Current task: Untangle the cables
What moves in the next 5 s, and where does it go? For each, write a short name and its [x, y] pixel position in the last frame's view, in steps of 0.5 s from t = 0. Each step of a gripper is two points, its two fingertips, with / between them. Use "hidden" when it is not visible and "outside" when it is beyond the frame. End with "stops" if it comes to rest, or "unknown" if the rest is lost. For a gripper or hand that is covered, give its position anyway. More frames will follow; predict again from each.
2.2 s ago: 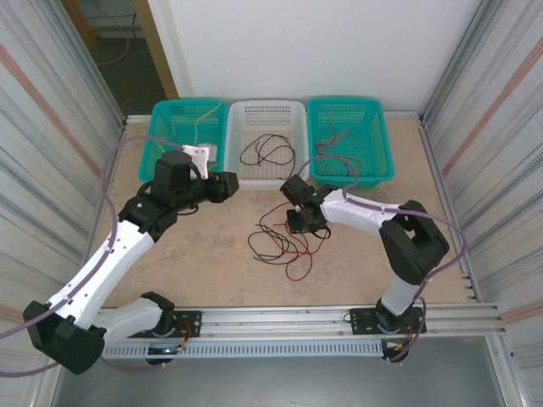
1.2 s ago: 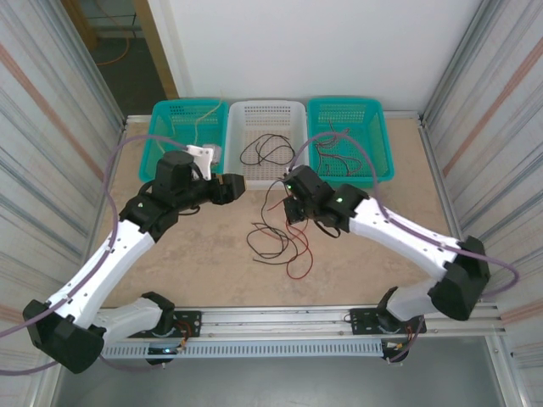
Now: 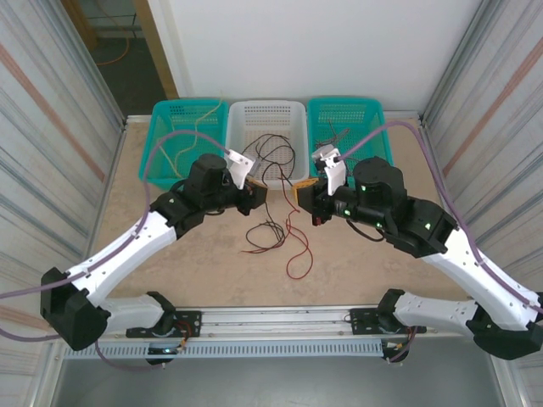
black cable: [273, 203] [270, 226] [241, 240] [241, 240] [241, 240] [241, 240] [241, 240] [241, 240] [241, 239] [246, 222] [259, 187]
red cable: [278, 212] [290, 231] [304, 254] stops
robot's left gripper: [265, 188]/[269, 191] [251, 162]/[251, 162] [240, 140]/[240, 141] [214, 192]/[227, 192] [195, 248]/[208, 244] [201, 254]/[212, 249] [195, 254]/[208, 249] [199, 255]/[205, 253] [201, 253]/[206, 251] [214, 233]/[215, 233] [237, 183]/[237, 183]
robot's right gripper: [294, 188]/[294, 188] [291, 191]/[306, 179] [270, 190]/[292, 182] [274, 225]/[288, 222] [276, 227]/[289, 224] [276, 223]/[289, 220] [278, 223]/[288, 220] [278, 222]/[288, 220] [278, 218]/[288, 216] [272, 208]/[287, 205] [264, 199]/[286, 194]

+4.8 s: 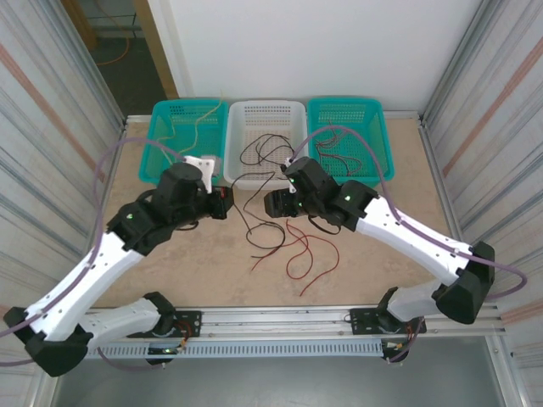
black cable: [255, 199] [265, 168] [238, 121] [222, 89] [218, 82] [237, 95] [266, 148] stops
robot's left gripper: [233, 193]/[233, 193] [243, 166]/[244, 167] [212, 106]/[213, 106] [199, 86]/[200, 86] [194, 72]/[194, 72] [220, 88]/[220, 88] [234, 119]/[256, 115] [246, 157]/[263, 159] [253, 173]/[268, 175] [240, 184]/[256, 186] [241, 183]/[256, 186]
robot's right gripper: [269, 203]/[289, 198] [269, 192]/[291, 188] [283, 213]/[300, 214] [291, 219]/[309, 220] [304, 208]/[323, 211] [311, 208]/[331, 212] [324, 206]/[346, 211] [323, 212]/[344, 217] [330, 216]/[352, 223] [326, 230]/[349, 234] [324, 239]/[342, 242]

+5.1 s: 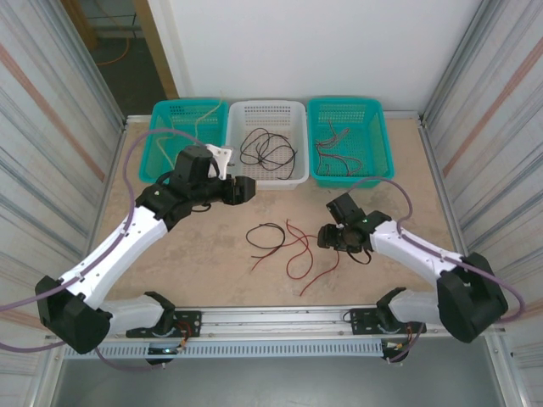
black cable: [266, 239] [266, 237] [269, 227] [284, 238] stops
red cable: [304, 254] [297, 248] [286, 225] [293, 212] [303, 192] [321, 179] [337, 163] [360, 147] [367, 147] [355, 148] [349, 158]
robot's left gripper: [241, 183]/[256, 186] [243, 184]/[257, 187] [269, 187]/[285, 196] [279, 187]/[290, 195] [281, 207]/[282, 208] [266, 188]/[280, 197] [266, 172]/[282, 182] [270, 173]/[286, 183] [257, 183]/[275, 193] [248, 196]/[267, 205] [247, 197]/[266, 206]
robot's right gripper: [323, 240]/[341, 243] [326, 243]/[329, 243] [310, 212]/[311, 212] [319, 202]/[320, 202] [336, 190]/[337, 190] [346, 178]/[347, 178] [371, 155]/[372, 155] [395, 144]/[395, 144] [409, 142]/[409, 142] [388, 126]/[388, 126] [352, 141]/[366, 145]

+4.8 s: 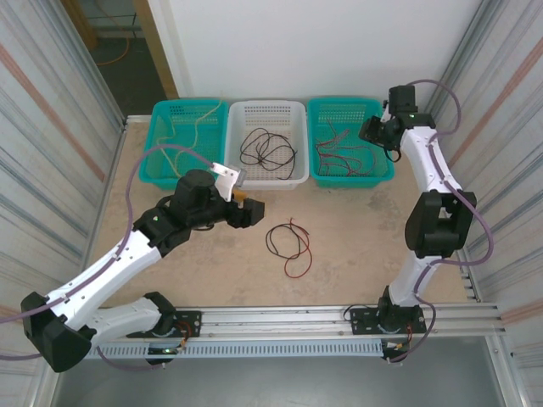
black cable: [286, 240] [286, 240] [286, 240] [286, 240] [286, 229] [288, 200] [290, 172] [296, 158] [300, 149] [295, 135] [287, 119]
robot's left gripper: [247, 197]/[266, 206] [247, 197]/[266, 206] [240, 199]/[259, 206] [237, 202]/[257, 207] [236, 202]/[256, 208] [247, 189]/[267, 198] [279, 187]/[294, 200] [286, 192]/[299, 205] [290, 197]/[294, 201] [292, 198]/[293, 198] [271, 146]/[272, 146]
robot's right gripper: [364, 134]/[377, 139] [314, 198]/[327, 197] [300, 243]/[307, 243] [295, 242]/[299, 242] [297, 242]/[297, 242] [289, 207]/[289, 207] [308, 171]/[308, 171] [320, 143]/[320, 143] [317, 136]/[318, 136] [317, 134]/[325, 136] [343, 160]/[356, 164]

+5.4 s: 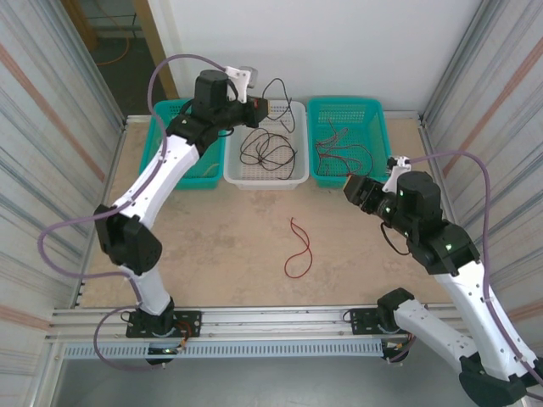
black cable: [280, 106] [266, 150] stops
red cable: [299, 249] [299, 249] [299, 249] [298, 249] [298, 249] [290, 248] [292, 203] [290, 171] [288, 169] stops
robot's left gripper: [268, 105]/[268, 105] [256, 110]/[276, 111] [243, 119]/[264, 123] [240, 173]/[258, 178] [238, 181]/[255, 186] [238, 181]/[255, 186] [262, 175]/[278, 186] [288, 179]/[300, 190] [295, 184]/[295, 185] [291, 176]/[291, 177] [292, 178]/[292, 178]
robot's right gripper: [349, 180]/[362, 185] [348, 191]/[362, 195] [329, 226]/[343, 228] [305, 235]/[313, 235] [294, 233]/[301, 232] [298, 233]/[298, 233] [295, 176]/[295, 176] [294, 154]/[295, 154] [293, 152]/[293, 152] [309, 153]/[327, 157] [301, 167]/[318, 170]

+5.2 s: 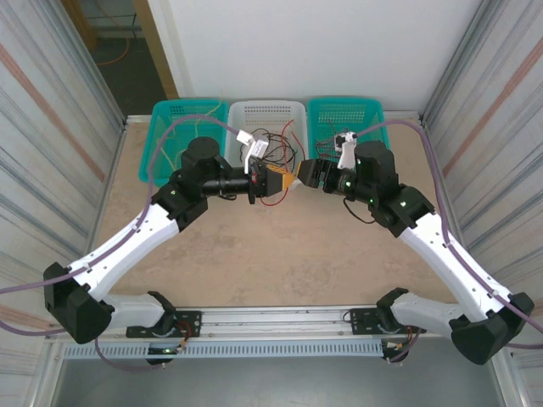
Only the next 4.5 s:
red cable: [285, 165] [292, 164] [300, 160] [306, 159] [327, 144] [356, 103] [366, 101] [361, 123] [347, 150] [344, 153]
robot's left gripper: [292, 179]/[293, 179] [296, 179]/[296, 180] [287, 164]/[288, 164] [270, 161]/[271, 162] [264, 168]/[276, 176] [251, 186]/[272, 197] [239, 184]/[263, 195] [233, 183]/[259, 193] [228, 179]/[254, 189] [196, 167]/[230, 173]
robot's right gripper: [299, 167]/[315, 170] [303, 161]/[307, 162] [328, 175]/[329, 176] [354, 176]/[355, 176] [366, 122]/[367, 122] [389, 74]/[390, 75] [394, 64]/[394, 64] [386, 80]/[387, 80] [377, 103]/[387, 109] [358, 158]/[390, 165]

